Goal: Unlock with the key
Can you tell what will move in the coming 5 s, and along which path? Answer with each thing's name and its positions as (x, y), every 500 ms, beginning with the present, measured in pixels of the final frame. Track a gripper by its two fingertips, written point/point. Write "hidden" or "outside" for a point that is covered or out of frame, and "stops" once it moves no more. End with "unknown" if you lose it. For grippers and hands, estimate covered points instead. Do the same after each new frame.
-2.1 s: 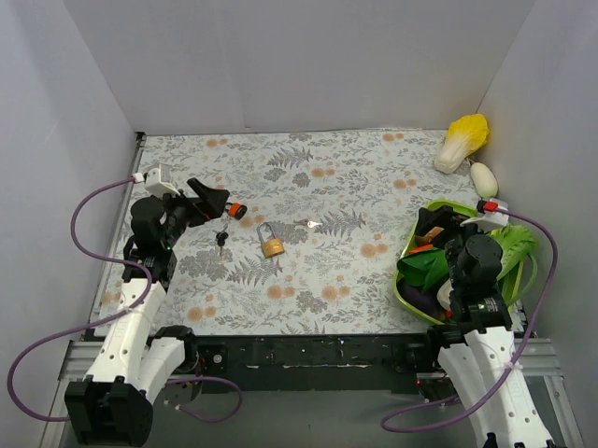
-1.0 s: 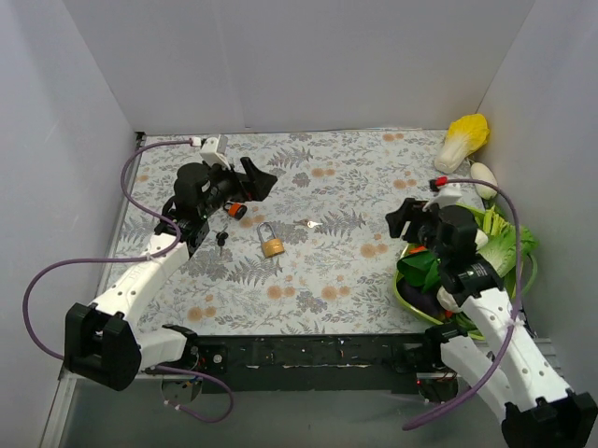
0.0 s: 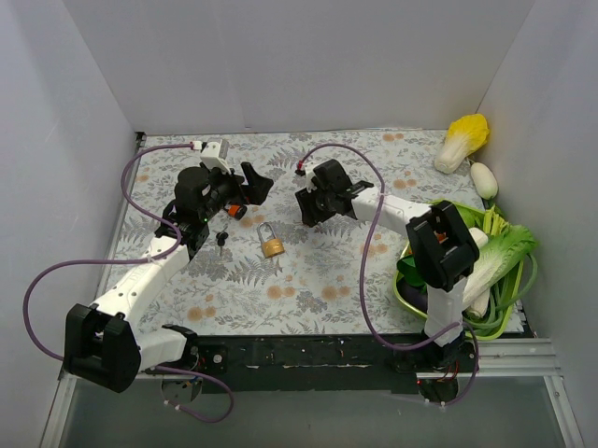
small silver keys on a ring: (308, 223) (309, 226) (310, 229) (314, 236) (321, 246) (312, 246) (304, 245) (304, 247) (306, 250) stops
robot's left gripper: (243, 177)/(272, 180) (243, 179)/(273, 182) (244, 180)/(273, 183) (254, 183)/(280, 192) (276, 220)/(287, 239) (291, 234)/(298, 257) (294, 236)/(300, 251) (301, 249)/(303, 256) (304, 256)/(305, 261) stops
robot's right gripper: (303, 222)/(314, 215) (302, 221)/(308, 217) (306, 220)/(306, 220) (312, 225)/(312, 225) (320, 239)/(320, 239) (313, 236)/(313, 236) (305, 236)/(305, 236) (305, 242)/(305, 242) stops

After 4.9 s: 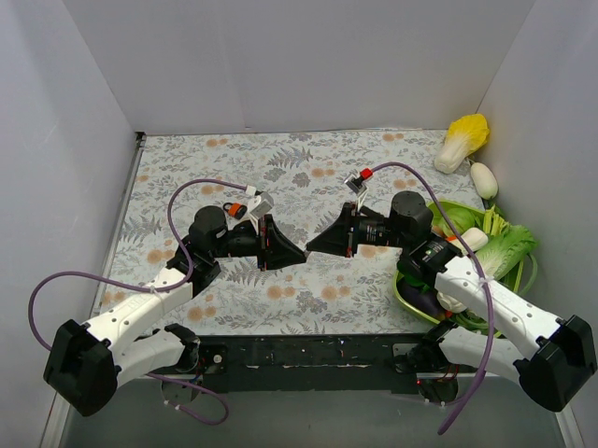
small silver keys on a ring: (306, 252) (307, 255) (308, 262) (307, 272) (306, 278) (305, 271) (300, 242) (301, 236) (301, 234) (305, 233) (303, 242)
robot's left gripper: (305, 254)/(306, 257) (303, 257)/(304, 258) (303, 268)/(303, 269) (303, 274)/(303, 276) (302, 277)/(302, 279) (295, 243)/(304, 267) (286, 236)/(298, 260) (303, 243)/(312, 257) (306, 247)/(308, 250) (304, 249)/(306, 250) (298, 243)/(300, 245)
robot's right gripper: (306, 246)/(306, 246) (309, 245)/(309, 245) (312, 256)/(318, 248) (308, 269)/(311, 260) (305, 269)/(305, 269) (305, 264)/(305, 264) (306, 234)/(306, 234) (307, 230)/(307, 230) (307, 229)/(307, 229) (309, 229)/(309, 229) (319, 235)/(330, 232)

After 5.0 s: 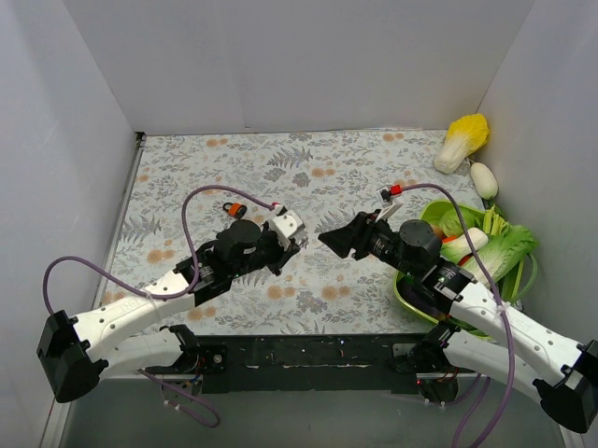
small silver keys on a ring: (303, 243) hidden (314, 269) (320, 272) (318, 273) (317, 274) (316, 275) (314, 276) (309, 269) (310, 274) (310, 278)
robot's left gripper: (299, 246)/(300, 248) (299, 264)/(300, 266) (306, 262)/(307, 265) (314, 264)/(315, 267) (315, 263)/(315, 266) (314, 264)/(314, 266) (312, 261)/(312, 263) (308, 261)/(308, 263) (301, 257)/(301, 259) (305, 265)/(305, 267) (306, 267)/(305, 269)
robot's right gripper: (319, 235)/(331, 232) (321, 239)/(332, 236) (318, 262)/(323, 258) (315, 269)/(317, 264) (315, 272)/(315, 270) (315, 274)/(315, 272) (312, 274)/(312, 274) (310, 274)/(311, 274) (317, 281)/(314, 277) (318, 262)/(317, 253) (307, 280)/(305, 273)

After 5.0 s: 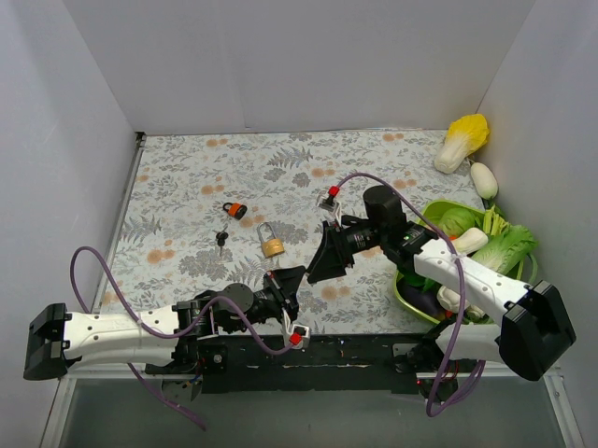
small silver keys on a ring: (310, 278) (311, 282) (311, 284) (314, 278) (321, 268) (328, 260) (333, 259) (334, 259) (335, 263) stops
robot's left gripper: (306, 267)/(305, 269) (305, 268)/(305, 270) (304, 267)/(304, 269) (301, 243)/(306, 275) (283, 227)/(306, 256) (260, 238)/(287, 233) (258, 242)/(282, 236) (257, 247)/(283, 241) (259, 250)/(284, 244) stops
robot's right gripper: (307, 280)/(306, 273) (308, 287)/(309, 283) (306, 283)/(306, 282) (310, 282)/(310, 282) (316, 264)/(316, 264) (326, 262)/(326, 262) (331, 260)/(331, 260) (331, 259)/(331, 259) (333, 264)/(333, 264) stops

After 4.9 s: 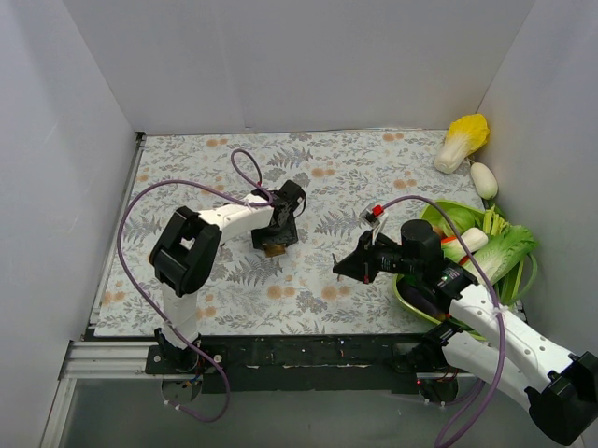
small silver keys on a ring: (335, 267) (337, 268) (327, 279) (312, 291) (293, 278) (285, 276) (280, 276) stops
robot's right gripper: (333, 267)/(333, 267) (335, 269)/(335, 269) (334, 276)/(334, 276) (310, 294)/(310, 294) (291, 277)/(291, 277) (282, 275)/(282, 275) (278, 278)/(278, 278) (276, 272)/(276, 272) (275, 274)/(275, 274) stops

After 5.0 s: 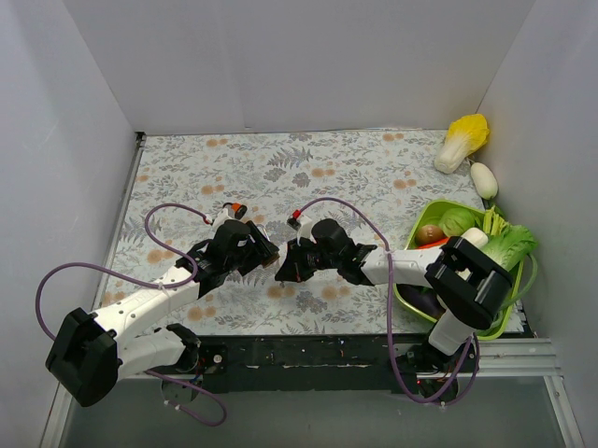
small silver keys on a ring: (278, 277) (278, 275) (276, 272) (276, 271) (276, 270) (276, 268) (278, 268) (284, 264) (290, 263) (295, 262) (299, 260)
brass padlock: (266, 247) (265, 246) (265, 245) (264, 244) (264, 242) (264, 241) (266, 240) (274, 239) (279, 238) (284, 238) (289, 236)
robot's left gripper: (261, 258)/(276, 247) (261, 258)/(276, 247) (261, 257)/(276, 246) (260, 253)/(275, 242) (260, 253)/(275, 242) (260, 252)/(275, 241) (263, 252)/(278, 242) (272, 253)/(288, 244) (277, 255)/(292, 246) (285, 254)/(300, 245) (289, 253)/(304, 244)
robot's right gripper: (276, 276)/(276, 276) (274, 275)/(274, 275) (274, 272)/(274, 272) (274, 268)/(274, 268) (274, 267)/(274, 267) (274, 265)/(274, 265) (276, 265)/(276, 265) (284, 260)/(284, 260) (288, 261)/(288, 261) (295, 259)/(295, 259) (299, 258)/(299, 258)

